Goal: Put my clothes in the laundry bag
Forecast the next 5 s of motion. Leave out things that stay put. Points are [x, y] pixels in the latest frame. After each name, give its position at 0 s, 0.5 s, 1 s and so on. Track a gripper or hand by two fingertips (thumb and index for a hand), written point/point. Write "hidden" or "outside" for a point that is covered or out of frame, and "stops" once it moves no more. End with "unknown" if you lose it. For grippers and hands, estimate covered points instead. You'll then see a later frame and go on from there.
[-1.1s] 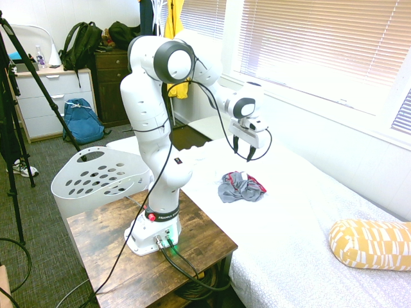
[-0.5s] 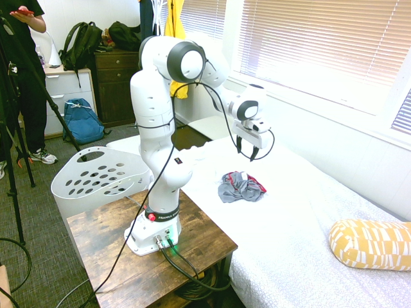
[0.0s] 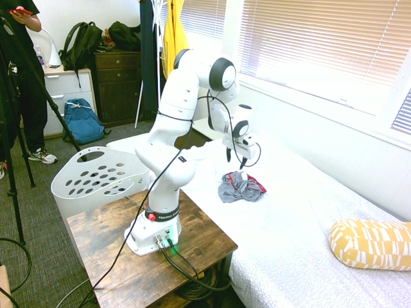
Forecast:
gray garment with red trim: [241, 187] [241, 187] [241, 187] [242, 188] [242, 188] [243, 187] [244, 185] [229, 169] [205, 143] hidden hidden
human hand: [18, 7]/[10, 13] [15, 11]/[7, 16] [12, 12]/[4, 17] [4, 10]/[1, 16] outside [1, 7]/[1, 15] [24, 8]/[19, 14] [39, 8]/[31, 13] [42, 6]/[34, 13] [37, 8]/[29, 14] [19, 10]/[13, 17]
gripper: [242, 167]/[231, 160] [235, 187]/[224, 180] [237, 199]/[228, 192] [237, 201]/[227, 194] [233, 199]/[227, 194] [232, 197]/[229, 195] [235, 190]/[235, 190] [241, 145]/[241, 145] [216, 91]/[216, 91] [167, 71]/[167, 71] [140, 56]/[140, 56]

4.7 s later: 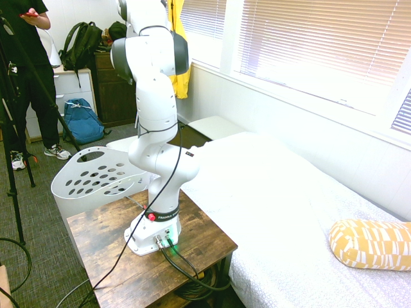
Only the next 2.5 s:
gray garment with red trim: hidden [129, 129] [119, 139] [112, 147] hidden hidden
human hand: [30, 10]/[22, 15] [8, 11]/[6, 18] [4, 11]/[3, 18] stops
gripper: [151, 62]/[151, 62] [126, 57]/[126, 57] [104, 85]/[104, 85] [99, 96]/[99, 96] [102, 98]/[98, 97] [141, 95]/[126, 94]

